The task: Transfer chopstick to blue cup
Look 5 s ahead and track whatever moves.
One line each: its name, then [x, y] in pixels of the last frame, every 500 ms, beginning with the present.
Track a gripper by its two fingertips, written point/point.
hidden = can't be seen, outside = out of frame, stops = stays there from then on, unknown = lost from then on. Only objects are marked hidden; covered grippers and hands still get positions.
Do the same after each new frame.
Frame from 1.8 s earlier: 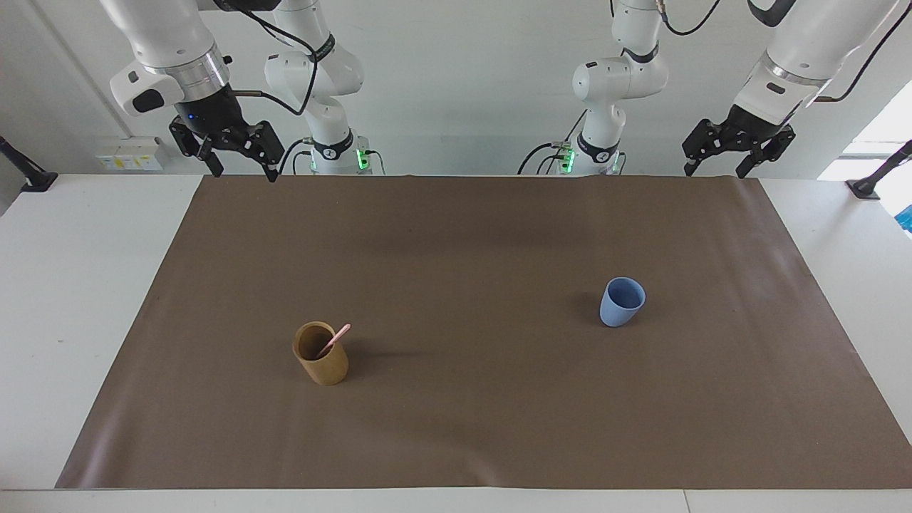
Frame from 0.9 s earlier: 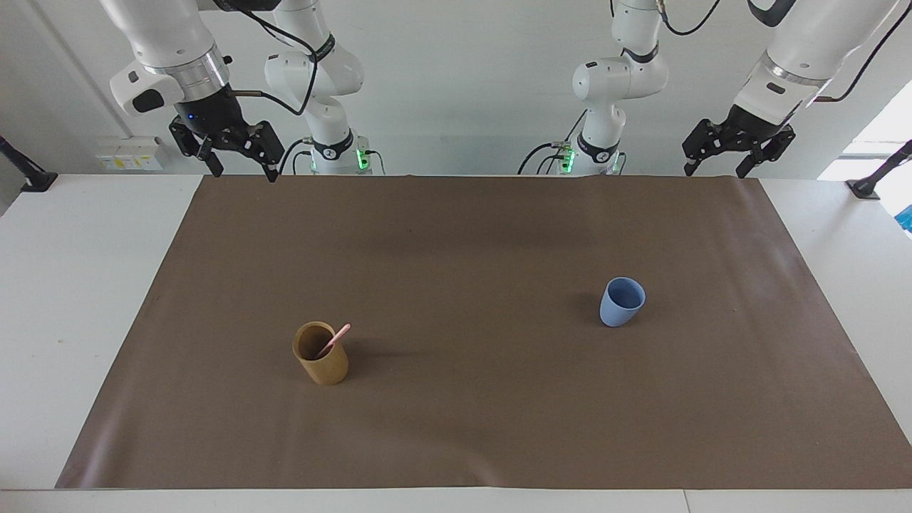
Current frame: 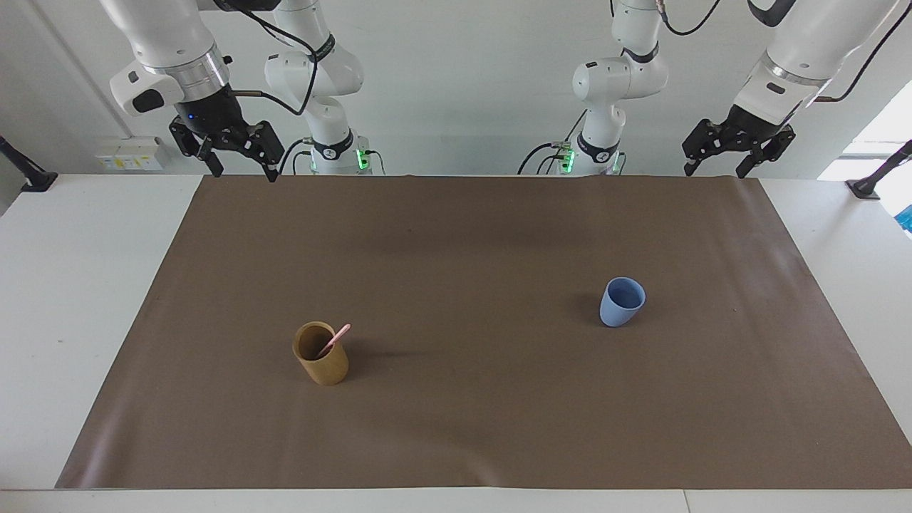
robot's left gripper: [692, 172]/[741, 174] [692, 172]/[741, 174] [692, 172]/[741, 174] [692, 172]/[741, 174] [692, 172]/[741, 174] [692, 172]/[741, 174] [692, 190]/[741, 191] [658, 265]/[702, 264] [622, 300]/[661, 299] [622, 303]/[658, 302] [635, 306]/[644, 306]

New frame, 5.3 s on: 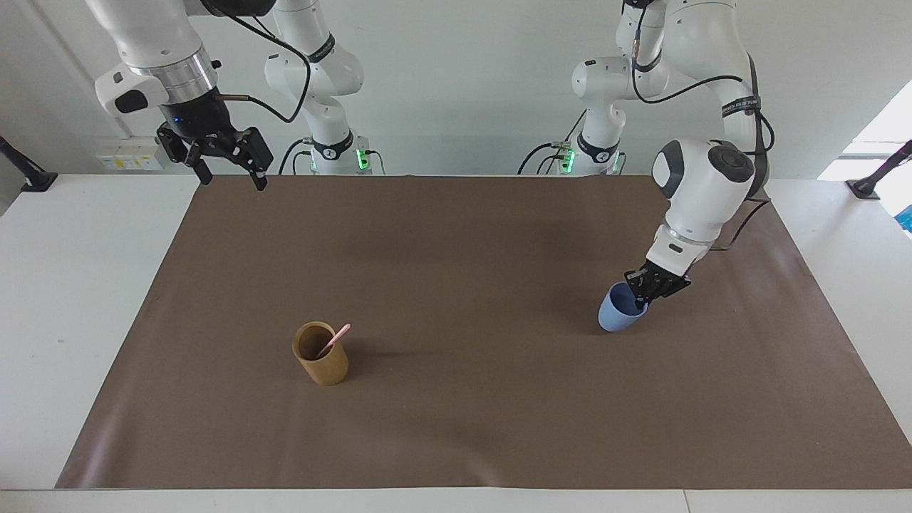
blue cup: [621, 306] [563, 289] [494, 277] [476, 285] [468, 291] stops
pink chopstick: [332, 342] [332, 342] [332, 342] [332, 342] [332, 342] [332, 342] [331, 343] [323, 336] [311, 303] [346, 274] [420, 258]
robot's left gripper: [642, 308]/[644, 308] [584, 289]/[586, 289] [511, 277]/[513, 277] [484, 286]/[486, 286] [478, 293]/[482, 293] [476, 283]/[514, 286] [560, 259]/[608, 259] [638, 227]/[688, 229] [682, 195]/[734, 197] [699, 177]/[753, 181] [695, 175]/[745, 182]
robot's right gripper: [210, 181]/[261, 186] [209, 181]/[260, 187] [231, 209]/[284, 214] [287, 264]/[341, 265] [306, 302]/[353, 301] [326, 330]/[368, 327] [334, 337]/[355, 336] [330, 326]/[335, 326] [289, 275]/[294, 275] [336, 252]/[341, 252] [419, 231]/[424, 231]

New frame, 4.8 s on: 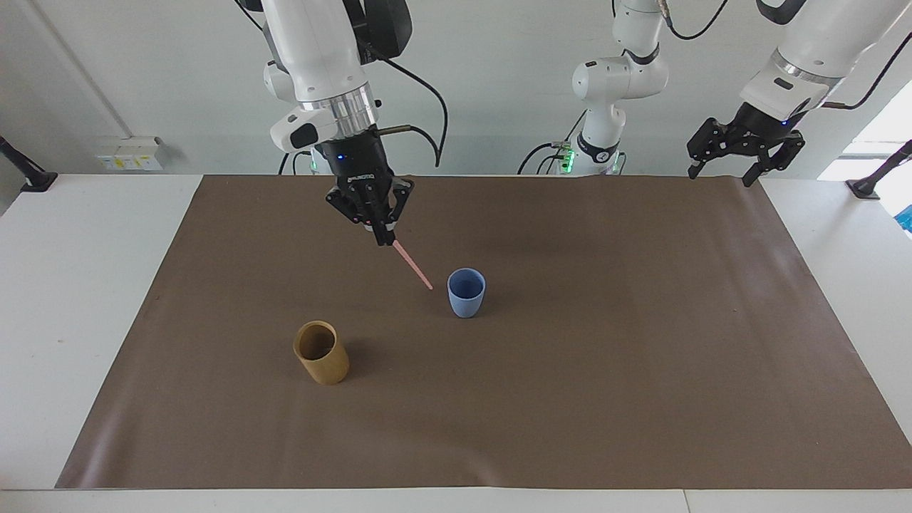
pink chopstick: [409, 262] [442, 250] [455, 262] [454, 270] [461, 274] [468, 282] [463, 296] stops
robot's right gripper: [399, 238]/[404, 238] [429, 235]/[434, 234] [445, 243]/[450, 243] [449, 253]/[453, 252] [467, 260]/[471, 259] [458, 263]/[488, 257] [395, 245]/[446, 239] [296, 206]/[348, 210] [263, 199]/[314, 206] [237, 190]/[287, 200] [220, 184]/[270, 192]

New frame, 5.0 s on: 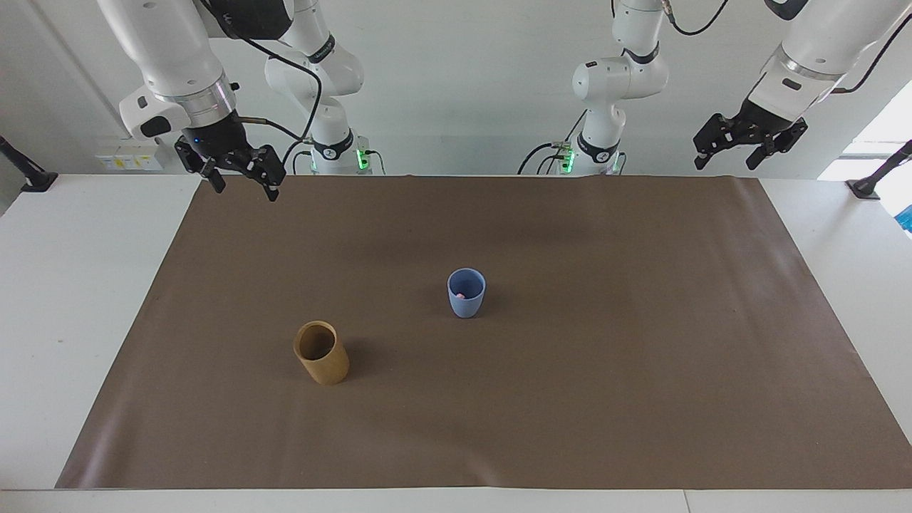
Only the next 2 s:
robot's right gripper: [220, 185]/[269, 192] [213, 165]/[263, 173] stops

